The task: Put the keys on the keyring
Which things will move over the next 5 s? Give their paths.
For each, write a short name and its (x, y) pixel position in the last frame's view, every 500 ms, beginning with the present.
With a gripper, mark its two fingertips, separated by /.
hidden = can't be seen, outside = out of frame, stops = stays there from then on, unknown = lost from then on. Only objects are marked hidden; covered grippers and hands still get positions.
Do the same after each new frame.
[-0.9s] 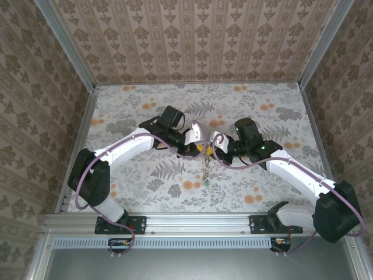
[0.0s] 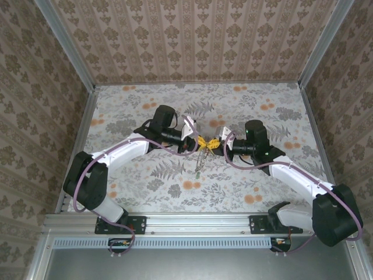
large metal keyring: (202, 159) (204, 160) (205, 160) (200, 157) (204, 158) (202, 159) (181, 157) (180, 161) (187, 165) (192, 167) (195, 168)
green-tagged key: (198, 176) (202, 178) (205, 179) (199, 173) (212, 176) (207, 176) (178, 173) (187, 178) (192, 181) (191, 183) (191, 185)
robot's left gripper: (206, 146)/(206, 146) (205, 147)/(205, 150) (204, 149)/(204, 149) (203, 144)/(203, 144) (202, 146)/(202, 146) (201, 146)/(201, 146) (182, 146)/(182, 146) (181, 149)/(181, 149) (195, 155)/(195, 155) (205, 166)/(204, 169) (183, 152)/(187, 157)
robot's right gripper: (207, 146)/(207, 146) (206, 150)/(206, 149) (206, 150)/(206, 149) (204, 147)/(205, 143) (207, 146)/(209, 142) (203, 148)/(204, 145) (211, 140)/(214, 136) (215, 141)/(219, 136) (221, 143)/(225, 138) (226, 142)/(232, 137) (216, 151)/(222, 150)

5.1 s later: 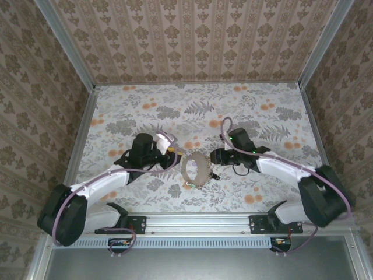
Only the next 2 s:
large metal keyring: (196, 169) (190, 168) (185, 164) (183, 162) (183, 162)
green-tagged key: (191, 185) (185, 185) (178, 181) (175, 177) (175, 177)
red-tagged black key: (214, 176) (211, 175) (206, 172) (202, 169) (202, 169)
robot's left gripper: (176, 149)/(182, 154) (152, 138)/(165, 144) (144, 138)/(159, 143) (139, 140)/(156, 145) (116, 138)/(138, 138)
robot's right gripper: (211, 158)/(217, 157) (199, 175)/(205, 174) (186, 168)/(192, 168) (202, 137)/(213, 136) (251, 131)/(269, 130)

